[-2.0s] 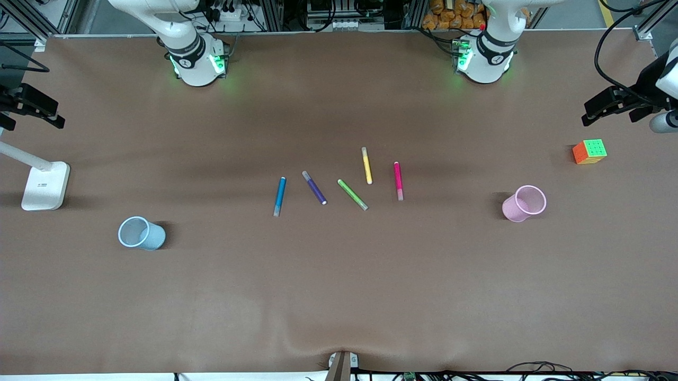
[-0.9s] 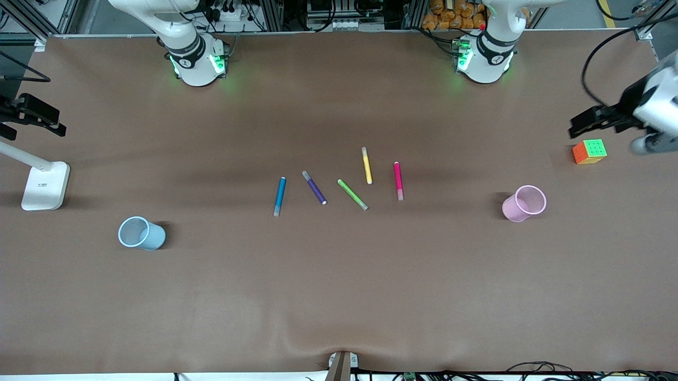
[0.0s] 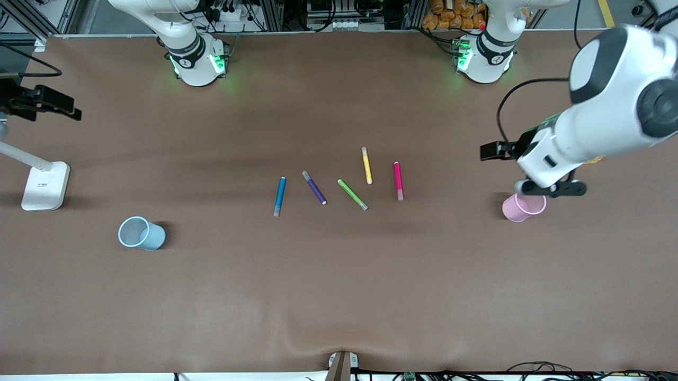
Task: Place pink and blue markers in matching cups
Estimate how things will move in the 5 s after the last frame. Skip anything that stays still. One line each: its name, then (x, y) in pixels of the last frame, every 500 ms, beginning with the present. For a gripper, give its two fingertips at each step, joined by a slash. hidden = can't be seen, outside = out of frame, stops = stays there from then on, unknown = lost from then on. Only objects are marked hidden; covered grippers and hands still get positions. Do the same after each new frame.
pink marker: (398, 181) (398, 181) (398, 181) (398, 181) (398, 181) (398, 181) (399, 184) (424, 192) (483, 198) (528, 195) (556, 191)
robot's left gripper: (482, 158)/(518, 158) (466, 165)/(501, 166) (429, 168)/(462, 170) (401, 192)/(430, 189) (386, 194)/(409, 188) (389, 194)/(405, 190) (395, 193)/(400, 192) (416, 206)/(422, 206) (492, 214)/(499, 213) (537, 212)/(544, 210) (560, 203)/(567, 202)
robot's right gripper: (38, 117)/(80, 116) (79, 114)/(110, 112) (102, 122)/(132, 119) (162, 164)/(193, 160) (194, 183)/(224, 178) (236, 184)/(266, 180) (258, 185)/(288, 181) (264, 183)/(292, 184) (263, 191)/(291, 191) (261, 197)/(289, 195) (260, 200)/(287, 199)

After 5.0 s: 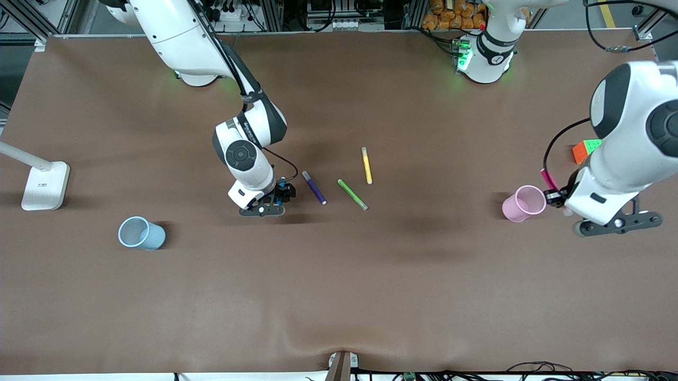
pink marker: (555, 192) (567, 185) (550, 195) (558, 206) (552, 206) (545, 205) (540, 205) (535, 205) stops
blue marker: (280, 197) (280, 197) (280, 197) (280, 197) (280, 197) (277, 198) (272, 200) (268, 200) (271, 195) (248, 199) (213, 205)
robot's left gripper: (559, 204)/(566, 202) (581, 193)/(589, 191) (558, 203)/(564, 199) (568, 216)/(573, 213) (562, 215)/(567, 211) (554, 212)/(558, 208) (552, 213)/(556, 209) (547, 214)/(551, 210) (545, 227)/(559, 210) (548, 232)/(575, 208) (552, 230)/(584, 210)
robot's right gripper: (260, 200)/(287, 198) (262, 204)/(289, 202) (262, 205)/(289, 204) (262, 207)/(289, 206) (261, 208)/(288, 207) (264, 208)/(286, 207) (272, 210)/(276, 210) (265, 216)/(270, 215) (270, 208)/(275, 208) (249, 214)/(253, 213) (209, 219)/(213, 215)

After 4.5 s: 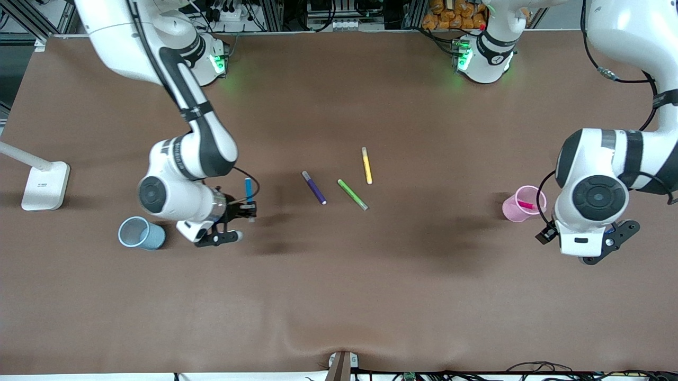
blue marker: (250, 199) (215, 205) (179, 211) (147, 218) (127, 228) (128, 230) (129, 231) (131, 232) (135, 230) (138, 230) (142, 232)
robot's left gripper: (548, 232)/(575, 208) (552, 231)/(583, 210) (556, 222)/(592, 204) (577, 203)/(617, 191) (585, 186)/(629, 178) (587, 171)/(630, 166) (594, 147)/(639, 142) (585, 121)/(630, 117) (579, 120)/(622, 117) (577, 127)/(620, 124) (578, 128)/(621, 124)
robot's right gripper: (250, 214)/(255, 213) (211, 219)/(215, 215) (180, 223)/(182, 218) (164, 226)/(166, 220) (133, 236)/(136, 230) (128, 244)/(130, 239) (128, 243)/(130, 237) (133, 240)/(135, 234) (138, 235)/(140, 229) (131, 241)/(137, 222) (109, 241)/(120, 208)

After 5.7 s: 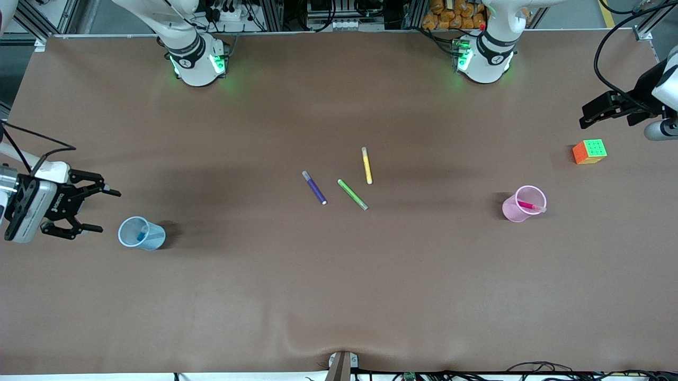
robot's right gripper: (103, 229)/(119, 196) (97, 214)/(119, 184) (76, 202)/(105, 181) (66, 187)/(100, 175) (56, 168)/(95, 160) (53, 148)/(92, 146) (43, 141)/(84, 140) (44, 138)/(86, 137) (39, 143)/(81, 143) stops

